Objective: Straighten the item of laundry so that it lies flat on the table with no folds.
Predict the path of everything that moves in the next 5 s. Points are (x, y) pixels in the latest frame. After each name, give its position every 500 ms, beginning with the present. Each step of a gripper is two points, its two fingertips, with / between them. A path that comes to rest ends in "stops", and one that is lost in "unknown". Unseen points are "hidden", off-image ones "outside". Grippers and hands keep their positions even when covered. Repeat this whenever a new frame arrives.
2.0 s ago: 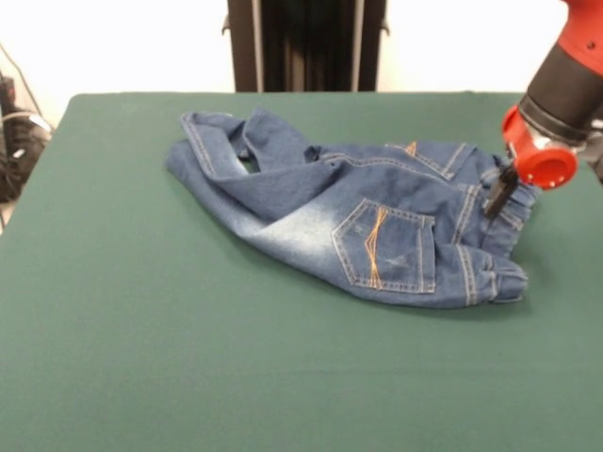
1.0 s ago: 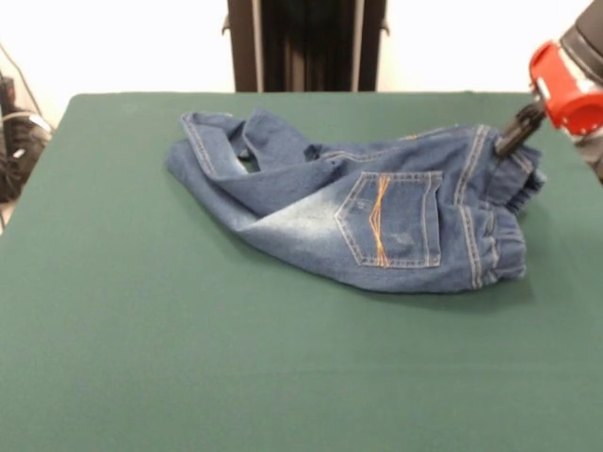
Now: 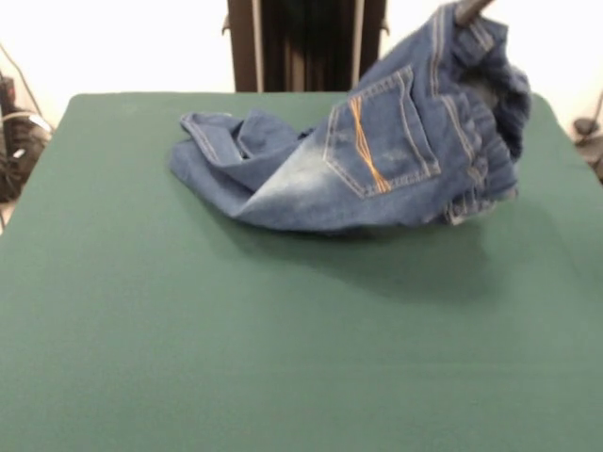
blue jeans: (369, 141) (356, 94) (334, 60) (296, 33) (249, 13) (214, 9) (174, 8) (151, 8) (127, 8) (85, 14) (59, 23)

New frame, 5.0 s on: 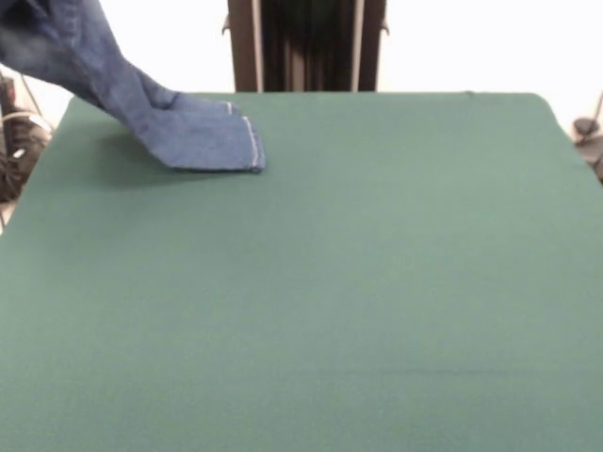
blue jeans: (57, 24) (44, 32) (30, 41) (16, 51) (9, 65) (8, 102) (8, 133) (8, 148) (8, 158) hidden hidden

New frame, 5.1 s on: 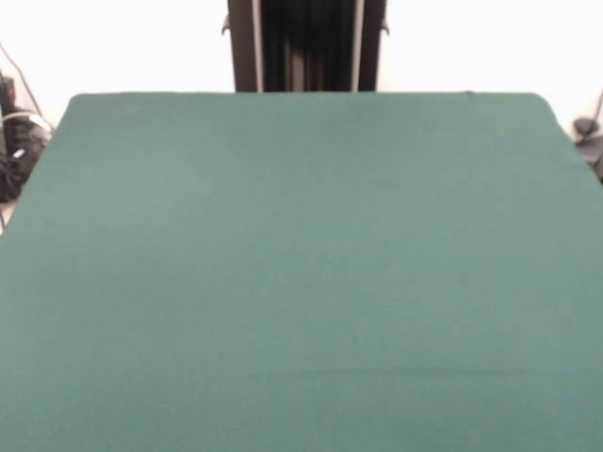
blue jeans: hidden hidden hidden hidden hidden (3, 42) (8, 67) (16, 99) (32, 104) (65, 109) (103, 119)

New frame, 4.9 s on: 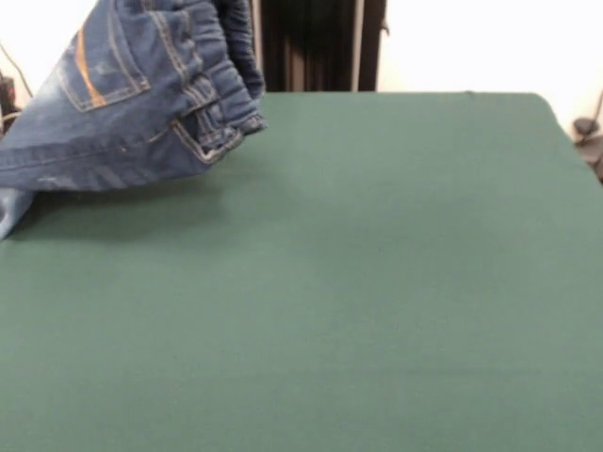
blue jeans: (99, 118) (138, 126) (170, 137) (196, 147) (223, 154) (253, 159) (293, 171) (318, 180) (327, 184) (324, 186) (311, 197)
robot gripper: outside outside (316, 0)/(321, 4) (356, 40)/(363, 46) (393, 62)/(400, 69) (434, 70)/(440, 76) (489, 89)/(495, 96) (525, 107)/(531, 113) (535, 114)/(542, 122) (533, 106)/(544, 119) (533, 84)/(563, 118)

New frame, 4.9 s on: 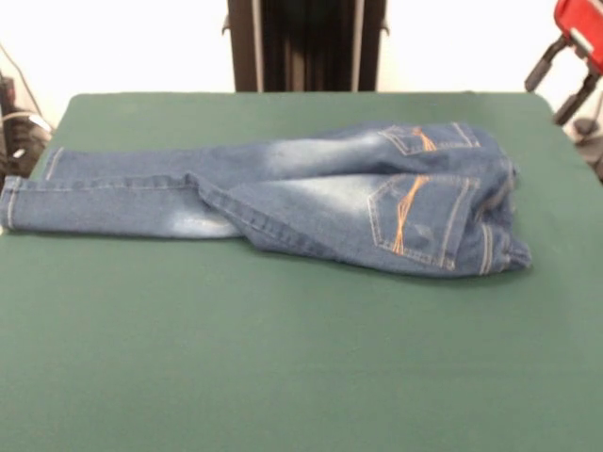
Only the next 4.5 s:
robot gripper: (529, 88)/(559, 121) (548, 70)/(579, 103) (522, 22)/(547, 43) (435, 1)/(453, 19) (348, 11)/(359, 37) (315, 33)/(322, 60) (278, 46)/(283, 74) (241, 52)/(243, 82) (230, 72)/(232, 103) (237, 99)/(240, 130)

